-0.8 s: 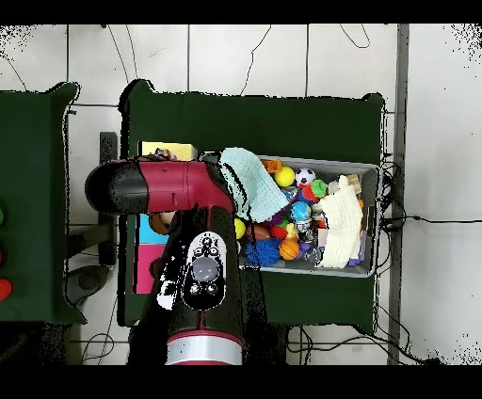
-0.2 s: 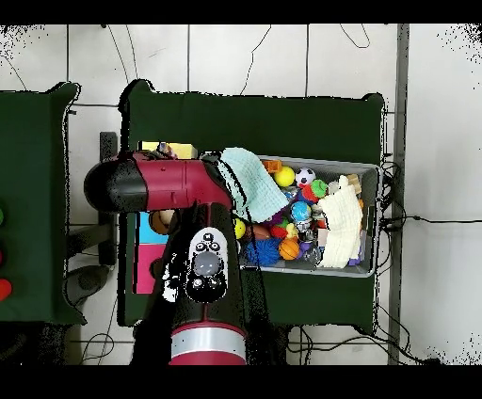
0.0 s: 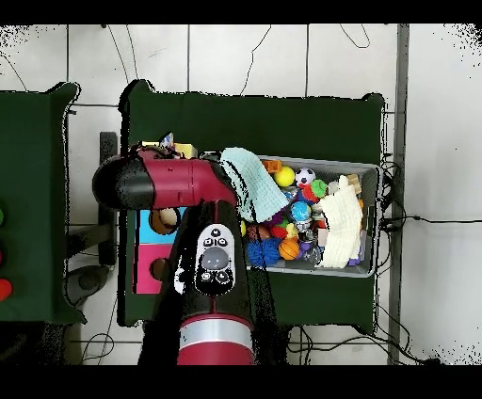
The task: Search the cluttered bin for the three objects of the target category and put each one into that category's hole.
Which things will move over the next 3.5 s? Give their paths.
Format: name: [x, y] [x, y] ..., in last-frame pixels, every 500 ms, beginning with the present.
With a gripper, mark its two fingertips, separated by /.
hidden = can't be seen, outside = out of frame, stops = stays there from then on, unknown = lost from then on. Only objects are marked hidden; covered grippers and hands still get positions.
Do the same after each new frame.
small multicolored toy: [167, 144] [170, 145] [171, 149] [171, 152] [172, 152] stops
gripper: [167, 149]/[167, 149] [174, 148]/[174, 148] [174, 150]/[174, 150] [174, 155]/[174, 155] stops

